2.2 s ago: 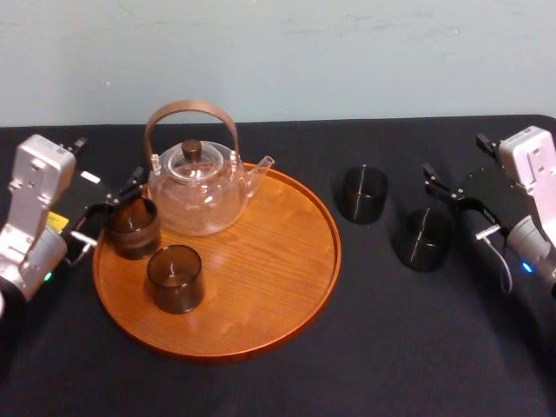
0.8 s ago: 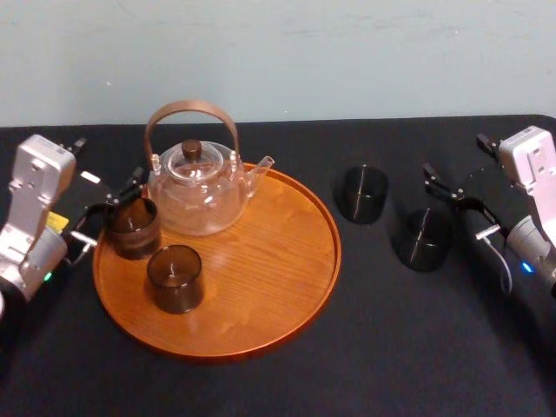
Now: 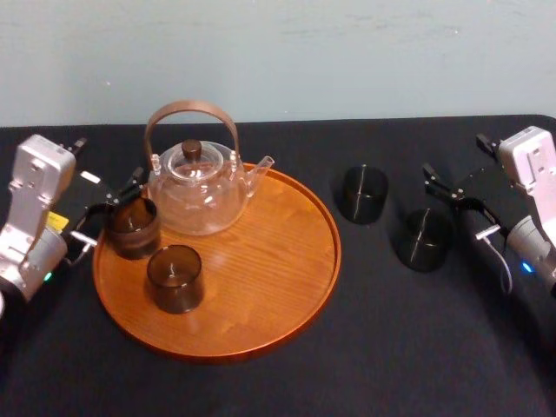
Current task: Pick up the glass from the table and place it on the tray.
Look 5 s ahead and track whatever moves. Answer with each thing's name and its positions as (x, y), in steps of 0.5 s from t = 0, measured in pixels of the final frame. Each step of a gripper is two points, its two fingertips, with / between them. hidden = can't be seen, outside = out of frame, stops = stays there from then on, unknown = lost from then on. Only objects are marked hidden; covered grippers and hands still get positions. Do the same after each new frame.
robot's right gripper: (429, 165)/(479, 139) (428, 166)/(477, 140) (428, 168)/(476, 142) (432, 189)/(478, 162) (439, 232)/(480, 199) (439, 258)/(477, 224) (433, 266)/(470, 233) (427, 261)/(463, 230) (421, 257)/(457, 226) (419, 254)/(455, 224) (412, 250)/(447, 220)

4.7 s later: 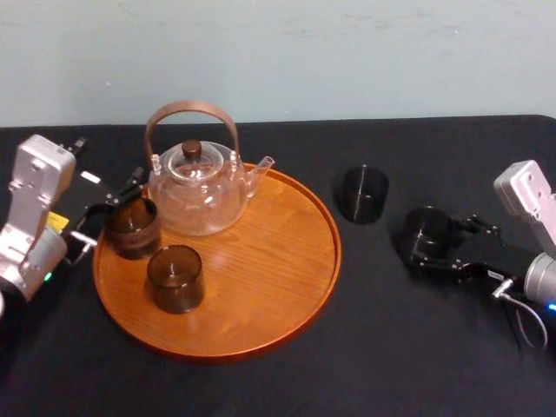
smoky brown glass: (426, 237) (427, 236) (422, 237) (421, 235) (413, 230) (404, 225) (371, 223) (317, 237) (274, 262) (263, 275) (263, 278)
robot's right gripper: (416, 252)/(452, 222) (409, 249)/(444, 219) (403, 247)/(437, 216) (404, 245)/(436, 217) (405, 246)/(436, 218) (397, 241)/(427, 209) (357, 237)/(383, 200) (303, 251)/(325, 210) (260, 279)/(280, 234) (249, 291)/(268, 248) (248, 297)/(267, 255)

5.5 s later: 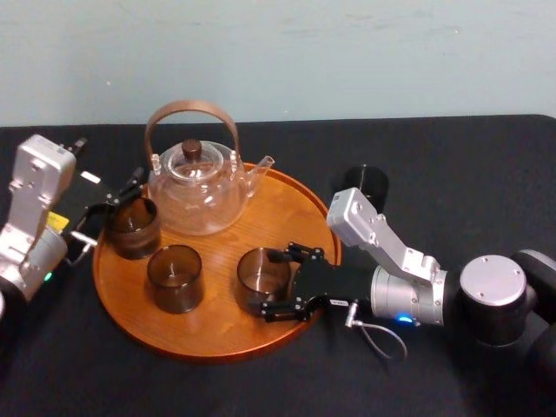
robot's right gripper: (249, 298)/(269, 256) (249, 300)/(270, 254) (249, 300)/(270, 254) (272, 298)/(292, 251) (317, 275)/(340, 231) (363, 232)/(397, 202) (385, 216)/(422, 193) (378, 213)/(416, 192) (362, 210)/(398, 188) (351, 201)/(387, 179) (345, 195)/(382, 174)

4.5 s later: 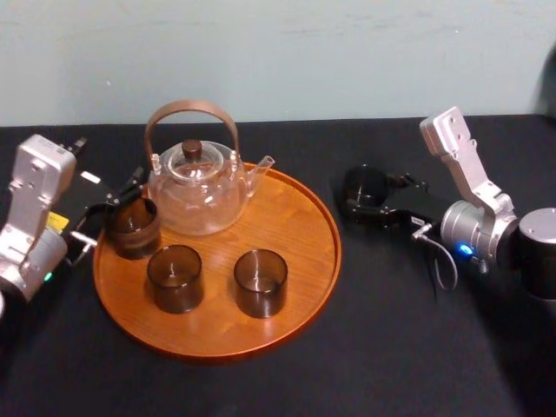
smoky brown glass: (363, 195) (363, 194) (364, 193) (366, 183) (368, 173) (352, 169) (312, 182) (299, 200) (292, 215) (291, 220) (291, 222)
robot's right gripper: (351, 201)/(387, 179) (345, 195)/(382, 174) (345, 195)/(381, 174) (347, 194)/(380, 175) (354, 182)/(387, 162) (337, 169)/(369, 143) (294, 191)/(319, 158) (278, 213)/(301, 179) (274, 224)/(297, 192) (274, 230)/(297, 199) (274, 232)/(298, 199)

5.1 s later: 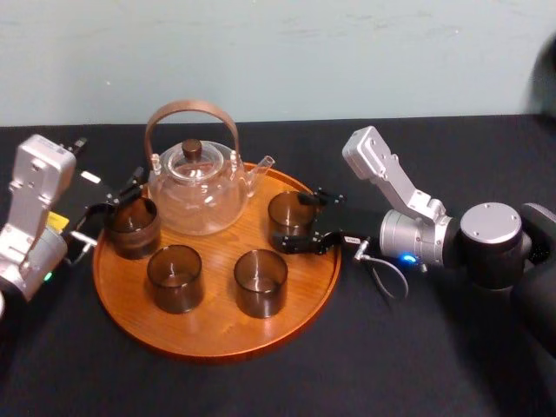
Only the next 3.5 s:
robot's right gripper: (274, 233)/(299, 198) (274, 233)/(299, 198) (284, 232)/(309, 197) (324, 234)/(350, 198) (367, 209)/(398, 177) (392, 174)/(434, 152) (390, 188)/(432, 167) (390, 189)/(432, 168)

